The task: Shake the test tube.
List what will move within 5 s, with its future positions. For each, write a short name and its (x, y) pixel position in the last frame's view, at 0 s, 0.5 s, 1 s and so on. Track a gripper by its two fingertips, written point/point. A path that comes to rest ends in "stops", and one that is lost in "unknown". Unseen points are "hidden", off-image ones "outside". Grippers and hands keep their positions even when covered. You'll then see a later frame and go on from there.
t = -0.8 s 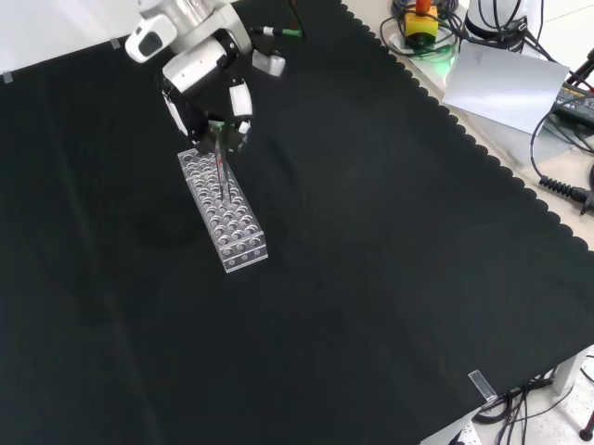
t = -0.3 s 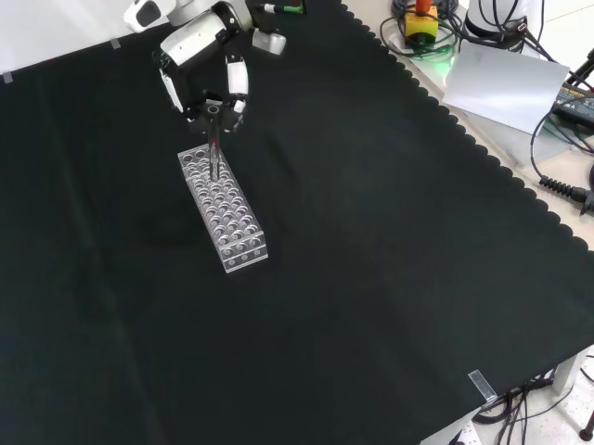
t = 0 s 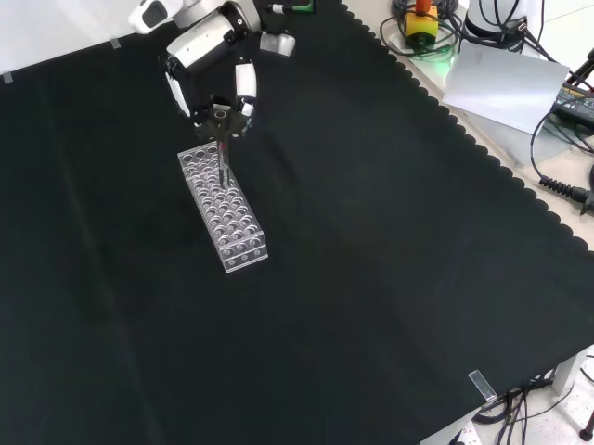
clear glass test tube: (222, 153) (236, 167) (219, 130) (200, 90) (198, 91) (220, 134) (231, 153) (218, 125) (201, 88) (205, 98) (223, 137)
robot gripper: (213, 137)/(228, 133) (227, 148)/(242, 145) (209, 114)/(224, 111) (191, 73)/(205, 71) (190, 75)/(204, 72) (211, 118)/(226, 114) (222, 136)/(237, 132) (209, 109)/(224, 106) (192, 73)/(206, 71) (196, 83)/(211, 80) (214, 121)/(229, 118)

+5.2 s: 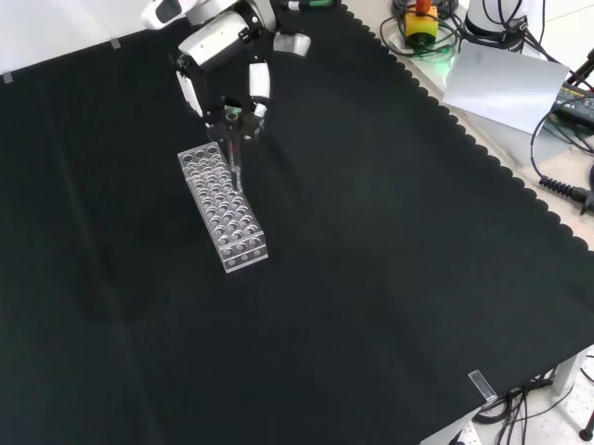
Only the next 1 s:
clear glass test tube: (235, 156) (242, 163) (216, 125)
robot gripper: (226, 139)/(240, 135) (233, 146)/(248, 142) (207, 110)/(222, 108)

